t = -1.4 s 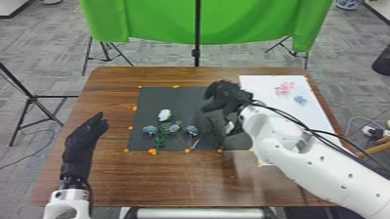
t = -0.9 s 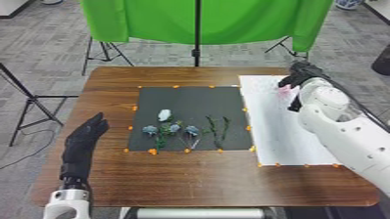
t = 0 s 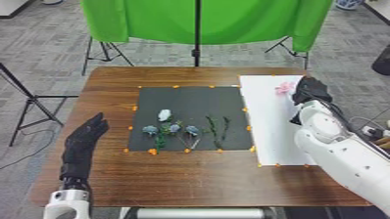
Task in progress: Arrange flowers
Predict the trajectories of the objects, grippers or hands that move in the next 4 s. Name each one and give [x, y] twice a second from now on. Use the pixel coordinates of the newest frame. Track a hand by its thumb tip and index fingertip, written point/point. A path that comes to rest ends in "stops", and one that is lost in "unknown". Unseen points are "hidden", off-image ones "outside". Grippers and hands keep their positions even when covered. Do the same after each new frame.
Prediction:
blue flower head: hidden [230, 99] [215, 110] stops
pink flower head: [284, 88] [284, 88] [284, 88] hidden hidden [277, 93] [249, 114] [236, 126] [232, 128]
right hand: [295, 103]/[294, 97] [232, 103]/[230, 96] [217, 114]/[218, 106] [240, 91]/[245, 75] [274, 97]/[274, 90] [276, 98]/[276, 92] [248, 117]/[249, 110] [234, 125]/[238, 120] [243, 113]/[240, 105]

